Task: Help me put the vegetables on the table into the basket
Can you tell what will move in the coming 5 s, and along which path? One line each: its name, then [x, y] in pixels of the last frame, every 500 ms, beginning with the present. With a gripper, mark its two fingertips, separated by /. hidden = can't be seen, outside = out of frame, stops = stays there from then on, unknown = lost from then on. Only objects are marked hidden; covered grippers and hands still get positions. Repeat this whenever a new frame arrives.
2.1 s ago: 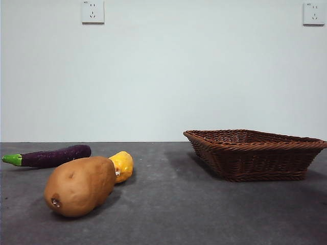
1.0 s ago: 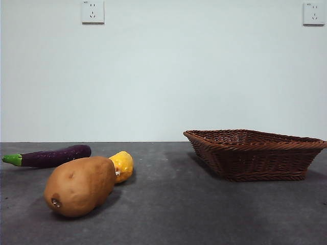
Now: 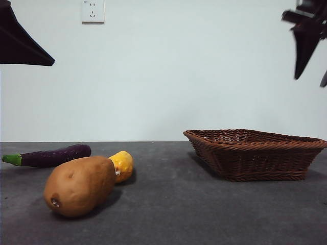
brown wicker basket: [255, 155] [255, 155] [255, 148] [258, 97] [268, 33] [271, 27] [269, 23] [270, 23] [273, 28] [244, 63] [239, 69]
yellow corn cob: [119, 167] [119, 167] [119, 167] [119, 167] [119, 167] [119, 167] [119, 167] [125, 107] [135, 13] [178, 37] hidden
left gripper: [52, 64]/[54, 61] [52, 66]/[53, 63] [46, 75]/[48, 71] [36, 106]/[44, 100] [71, 125]/[102, 115] [88, 152]/[135, 142] [91, 166]/[139, 159] [102, 109]/[144, 105] [120, 13]/[152, 10] [165, 42]/[195, 32] [146, 48]/[179, 28]
right gripper: [296, 79]/[322, 86] [262, 119]/[299, 130] [270, 136]/[282, 138] [283, 80]/[288, 81] [300, 18]/[306, 19] outside outside outside outside [271, 43]/[277, 45] [263, 49]/[269, 50]

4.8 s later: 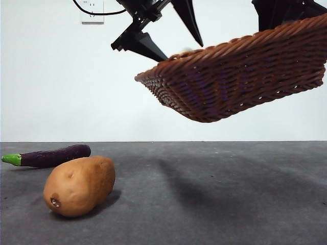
brown wicker basket: [237, 67] [242, 72] [265, 75] [275, 81] [279, 84] [262, 70] [229, 57] [231, 63] [245, 71] stops
yellow corn cob: hidden hidden hidden [233, 86] [234, 86] hidden hidden hidden hidden hidden [191, 80]
brown potato: [80, 186] [80, 186] [80, 186] [80, 186] [74, 187] [166, 33] [188, 17] [217, 49] [239, 63] [242, 64] [239, 65]
left gripper: [169, 61]/[202, 45] [106, 27]/[140, 1] [52, 76]/[104, 63] [52, 156]/[113, 153] [59, 179]/[103, 186] [141, 38]/[192, 22] [161, 24]/[218, 6] [158, 37]/[202, 0] [69, 55]/[105, 48] [52, 123]/[81, 126] [57, 150]/[85, 155]
right gripper: [263, 47]/[269, 48] [264, 54]/[270, 55] [287, 57]/[294, 58] [306, 63]/[312, 64] [313, 66]/[319, 67] [299, 51]/[305, 52] [259, 36]/[265, 37] [257, 42]/[264, 43] [270, 52]/[277, 53] [272, 53]/[279, 54] [269, 54]/[276, 55]

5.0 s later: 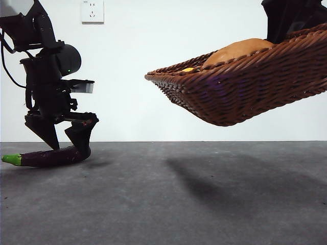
brown wicker basket: [247, 73] [247, 73] [247, 73] [237, 64] [234, 61] [237, 68] [254, 125] [251, 150] [253, 156] stops
yellow corn cob: [191, 80] [191, 80] [191, 80] hidden hidden hidden [208, 123] [211, 144] [212, 148] stops
brown potato: [239, 65] [239, 65] [239, 65] [229, 55] [226, 52] [226, 59] [239, 124] [235, 148] [238, 151] stops
purple eggplant: [48, 157] [50, 158] [80, 63] [167, 19] hidden [197, 63] [223, 111] [225, 135] hidden hidden hidden
left gripper: [57, 150]/[85, 155] [62, 152]/[73, 155] [85, 58]/[100, 55] [162, 18]/[183, 11] [189, 24]/[214, 0] outside outside outside outside outside outside
right gripper: [269, 54]/[276, 55] [269, 54]/[276, 55] [269, 54]/[276, 55] [262, 44]/[269, 45] [260, 41]/[267, 42] [260, 48]/[267, 50] [272, 110]/[277, 111] [270, 138]/[280, 140] [273, 138]/[309, 143] outside outside

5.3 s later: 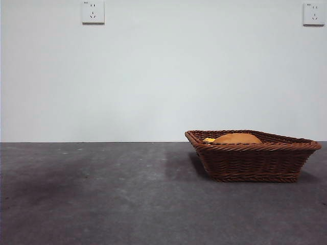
right gripper: outside outside outside outside [308, 23]/[326, 28] [316, 20]/[326, 24] outside outside outside outside outside

